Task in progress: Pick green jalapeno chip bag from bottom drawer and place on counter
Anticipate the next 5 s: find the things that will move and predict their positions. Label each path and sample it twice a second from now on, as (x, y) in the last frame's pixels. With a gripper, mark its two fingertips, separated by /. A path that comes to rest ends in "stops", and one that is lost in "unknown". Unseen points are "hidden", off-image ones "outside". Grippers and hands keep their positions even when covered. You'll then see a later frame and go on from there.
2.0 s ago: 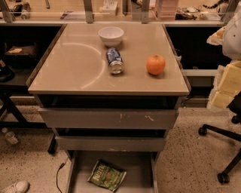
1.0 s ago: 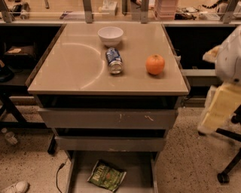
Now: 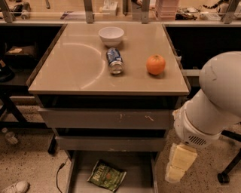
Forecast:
robot gripper with yellow fingers: (171, 181)/(173, 113) (165, 183)/(168, 117) (149, 191)/(156, 134) (138, 191)/(147, 140) (133, 189)/(143, 142) (131, 190)/(140, 146) (125, 188)/(136, 148) (124, 188)/(135, 152) (120, 191)/(130, 156) (115, 191)/(125, 162) (115, 191)/(124, 168)

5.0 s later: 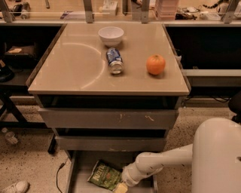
robot gripper with yellow fingers: (115, 191)/(124, 168) (113, 191)/(121, 170) (110, 191)/(119, 169) (108, 191)/(118, 168) (107, 191)/(117, 168) (105, 191)/(115, 166) (102, 191)/(113, 164) (101, 191)/(112, 163) (99, 191)/(111, 162) (100, 191)/(111, 163) (101, 191)/(112, 164)

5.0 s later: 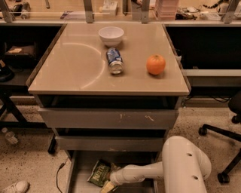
robot gripper with yellow fingers: (101, 191)/(112, 164) (102, 191)/(111, 166) (102, 185)/(108, 171) (103, 182)/(106, 174) (104, 180)/(106, 174) (105, 178)/(106, 173) (106, 177)/(107, 173) (108, 175)/(109, 171) (107, 175)/(108, 171) (106, 174)/(108, 170) (105, 173)/(106, 169)

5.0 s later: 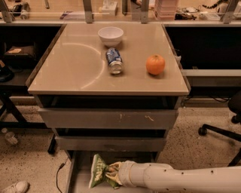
green jalapeno chip bag: (106, 172) (104, 170) (102, 168) (93, 162) (88, 158) (83, 151) (74, 134) (69, 113) (67, 100) (63, 78) (58, 53)
robot gripper with yellow fingers: (105, 173)/(106, 169) (104, 172)/(105, 167) (102, 169)/(103, 164) (93, 163)/(95, 156) (88, 159)/(89, 152) (83, 152)/(84, 145) (74, 135)/(75, 127) (70, 114)/(71, 106) (67, 101)/(69, 92) (63, 80)/(65, 71) (57, 55)/(60, 46)

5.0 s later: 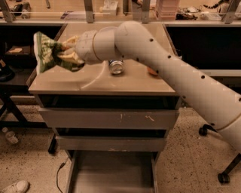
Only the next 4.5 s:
green jalapeno chip bag: (58, 53) (57, 50) (57, 52) (61, 58) (64, 61) (63, 62) (63, 63) stops
robot gripper with yellow fingers: (57, 55)/(60, 46) (56, 51)/(58, 43) (55, 54)/(58, 46) (59, 59)/(62, 51) (61, 61)/(64, 54) (60, 65)/(65, 52) (58, 68)/(66, 50) (60, 78)/(74, 39) (58, 76)/(73, 36) (42, 51)/(55, 9)

